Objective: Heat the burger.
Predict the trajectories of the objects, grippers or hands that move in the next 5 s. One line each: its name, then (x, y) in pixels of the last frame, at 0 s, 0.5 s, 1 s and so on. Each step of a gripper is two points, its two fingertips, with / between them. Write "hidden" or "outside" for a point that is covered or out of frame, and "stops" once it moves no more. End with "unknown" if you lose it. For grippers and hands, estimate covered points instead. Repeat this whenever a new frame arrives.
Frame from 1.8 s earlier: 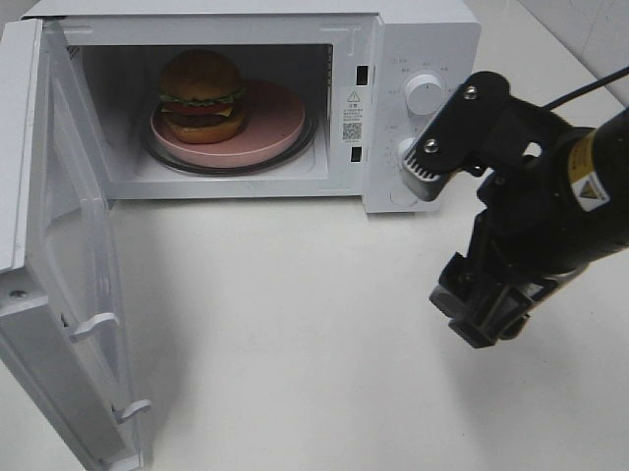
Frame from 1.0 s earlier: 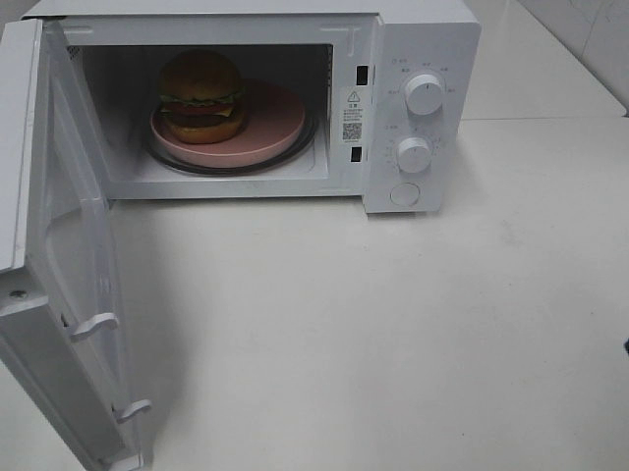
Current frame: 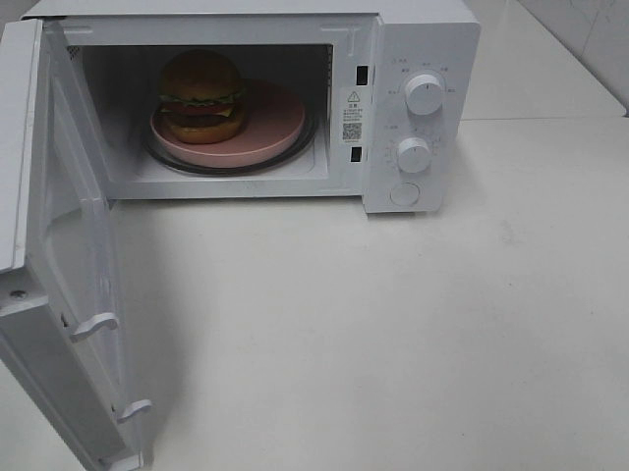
white microwave door: (61, 245) (61, 245) (61, 245) (61, 245) (61, 245) (61, 245) (61, 245) (61, 245) (61, 245) (65, 243) (87, 234)

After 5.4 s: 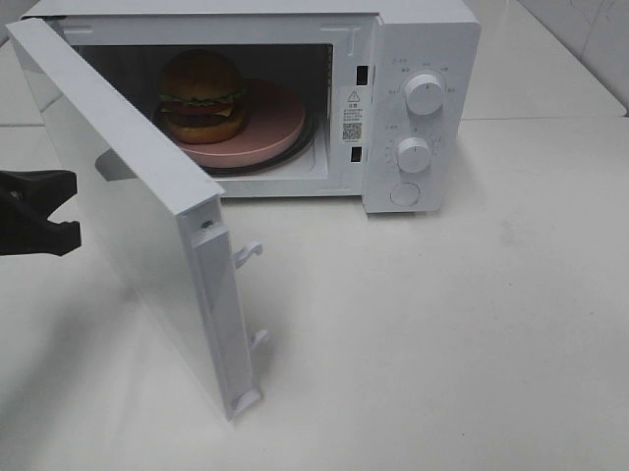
white microwave door: (141, 210) (163, 182) (186, 154) (208, 126) (209, 124) stops
left gripper: (75, 183)/(79, 235) (133, 161)/(141, 209) (192, 139)/(203, 183) (251, 118)/(265, 157) (266, 115)/(285, 149) (282, 112)/(304, 141) (294, 147)/(313, 172) (268, 221)/(270, 259) (173, 233)/(169, 289) outside outside

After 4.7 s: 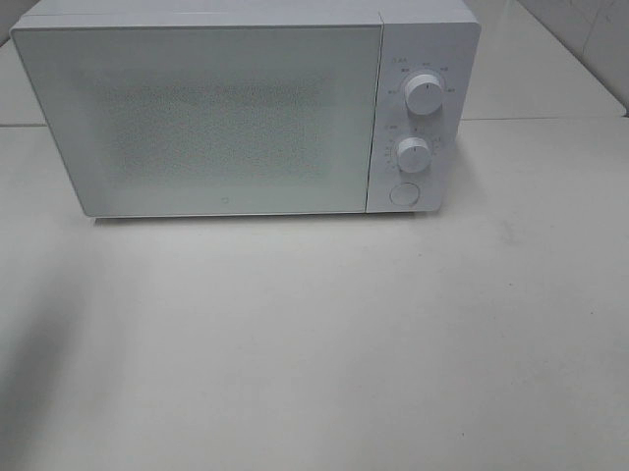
right gripper: outside outside outside outside outside outside outside outside outside (602, 86)/(627, 86) (535, 130)/(612, 125)

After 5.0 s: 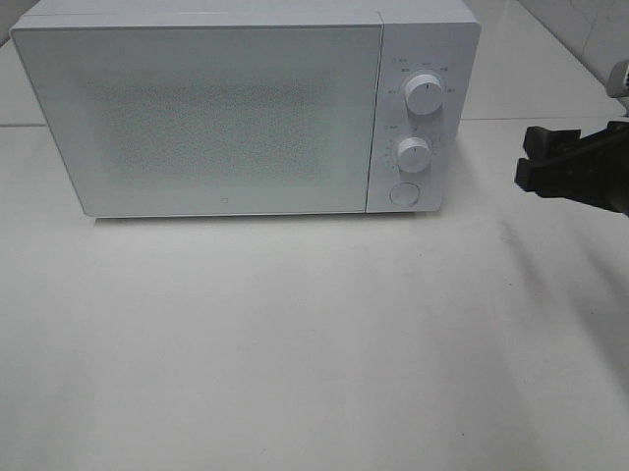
right gripper: (531, 132)/(611, 128) (478, 148)/(556, 144) (440, 159)/(511, 157) (409, 166)/(476, 165) (397, 161)/(465, 160) (385, 156)/(455, 154) (379, 152)/(445, 150) (390, 151)/(438, 150) (396, 148)/(433, 152) (399, 141)/(430, 160) (405, 140)/(423, 168)

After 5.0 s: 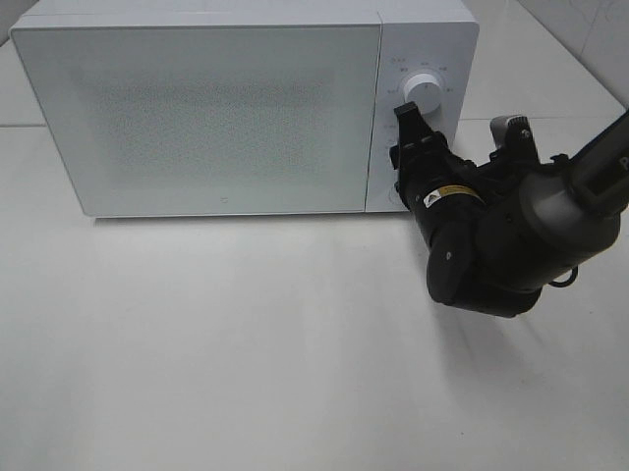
right gripper: (404, 140)/(424, 168) (416, 137)/(410, 172) (418, 137)/(408, 172) (417, 137)/(409, 172) (416, 137)/(410, 173) (402, 130)/(397, 187) (379, 131)/(391, 200) (363, 144)/(390, 197) (359, 173)/(392, 173) (356, 196)/(394, 154) outside

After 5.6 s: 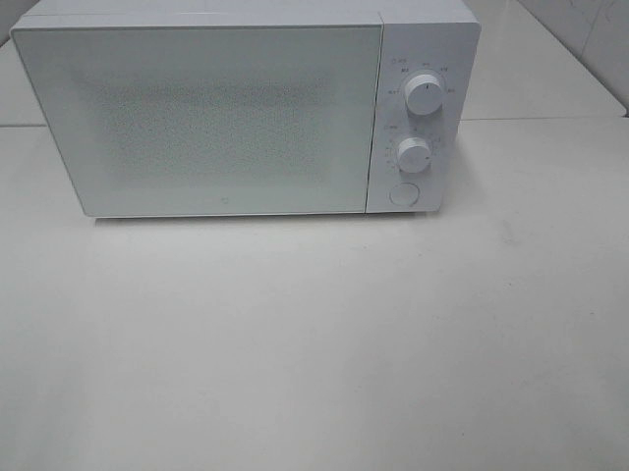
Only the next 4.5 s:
right gripper: outside outside outside outside outside outside outside (602, 126)/(627, 131) (580, 126)/(627, 133) (513, 176)/(590, 177)

